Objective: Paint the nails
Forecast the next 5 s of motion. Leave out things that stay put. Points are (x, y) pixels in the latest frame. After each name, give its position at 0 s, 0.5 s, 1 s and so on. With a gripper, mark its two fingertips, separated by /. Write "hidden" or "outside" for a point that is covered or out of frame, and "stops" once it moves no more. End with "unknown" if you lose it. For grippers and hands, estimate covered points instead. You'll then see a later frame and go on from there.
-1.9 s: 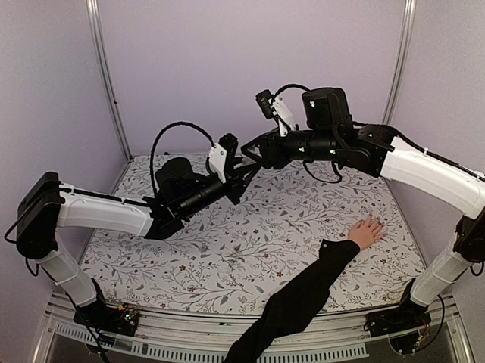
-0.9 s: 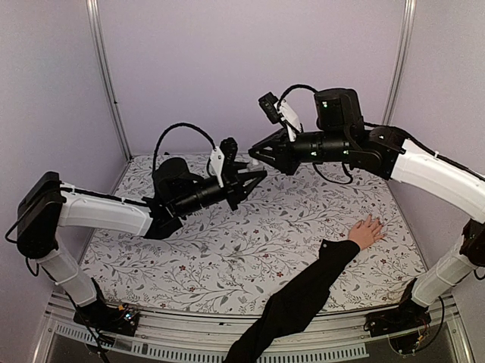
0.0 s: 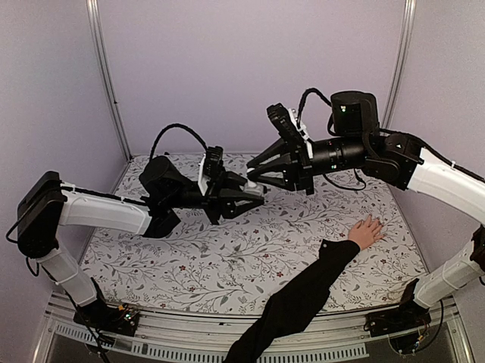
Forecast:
clear nail polish bottle: (253, 191) (253, 182) (253, 174) (255, 173) (256, 173) (257, 175) (259, 179) (261, 183) stops
white nail polish brush cap: (251, 177) (252, 169) (254, 162) (255, 162) (257, 162) (258, 163) (259, 166) (261, 170) stops
robot's left gripper: (265, 193)/(263, 201) (263, 184)/(263, 191) (259, 172)/(263, 178) (262, 172)/(266, 178) (261, 171)/(265, 177) (263, 172)/(266, 178) (266, 178)/(269, 185) stops
robot's right gripper: (250, 175)/(250, 166) (258, 170)/(264, 150) (253, 162)/(266, 153) (252, 160)/(263, 154) (253, 163)/(258, 160) (253, 164)/(256, 162) (254, 168)/(257, 164) (254, 166)/(263, 153) (257, 166)/(264, 157) (257, 174)/(260, 170) (257, 174)/(259, 171)

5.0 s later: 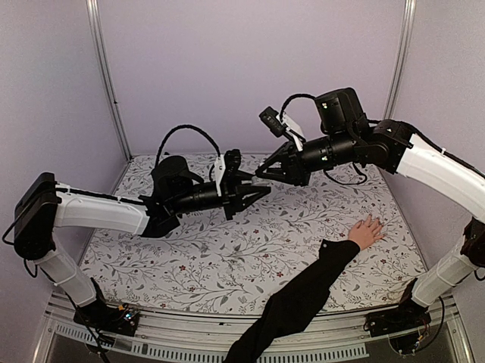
white nail polish brush cap: (261, 171) (261, 171) (262, 168) (263, 167) (264, 166) (265, 164) (266, 163) (268, 161) (271, 158) (313, 169) (359, 185)
robot's right gripper: (257, 174)/(259, 171) (257, 174)/(259, 171) (258, 171)/(260, 168) (259, 171)/(261, 167) (260, 170)/(262, 166) (261, 166)/(263, 162) (261, 167)/(264, 163) (264, 163)/(267, 160) (268, 160)/(270, 156) (301, 160)/(303, 158) (359, 182)/(362, 182)

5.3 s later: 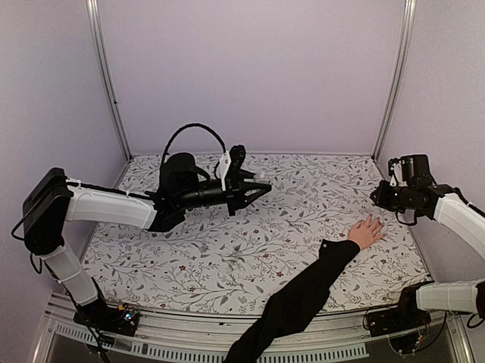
white nail polish brush cap: (374, 199) (386, 209) (384, 214) (386, 212) (385, 215) (386, 214) (388, 213) (388, 214) (387, 212) (386, 212) (387, 216)
robot's right gripper: (373, 195)/(376, 197) (385, 204)/(388, 206) (385, 209)/(388, 210) (386, 205)/(390, 207) (387, 210)/(390, 211) (388, 208)/(391, 209) (389, 206)/(393, 207) (393, 206)/(396, 207) (389, 203)/(392, 204) (387, 207)/(390, 208) (391, 212)/(394, 214)

